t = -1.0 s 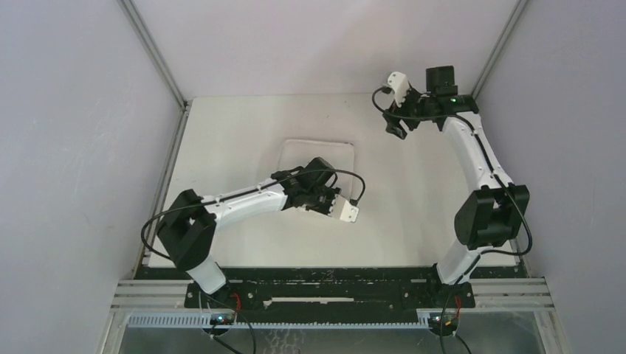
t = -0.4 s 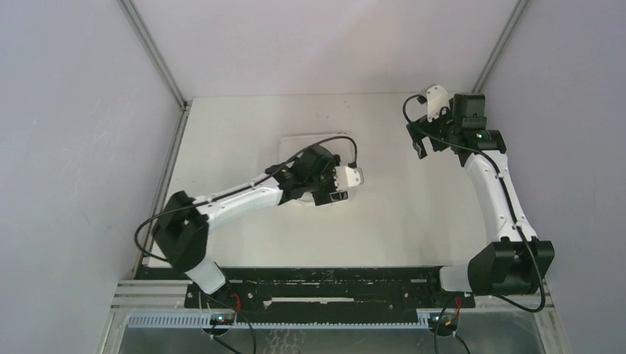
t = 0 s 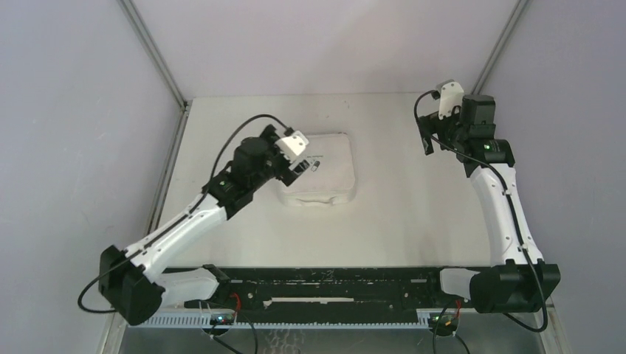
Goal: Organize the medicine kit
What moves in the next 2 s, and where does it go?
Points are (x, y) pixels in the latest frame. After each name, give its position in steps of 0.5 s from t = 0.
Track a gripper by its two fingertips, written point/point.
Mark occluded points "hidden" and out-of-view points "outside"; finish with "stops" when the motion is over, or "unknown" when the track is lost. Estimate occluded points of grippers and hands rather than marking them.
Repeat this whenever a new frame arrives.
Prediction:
robot's left gripper: (278, 140)/(300, 162) (192, 138)/(225, 136) (192, 153)/(224, 153) (195, 157)/(227, 158) (194, 156)/(226, 158)
robot's right gripper: (426, 139)/(458, 126) (435, 145)/(470, 142) (432, 155)/(467, 152) stops

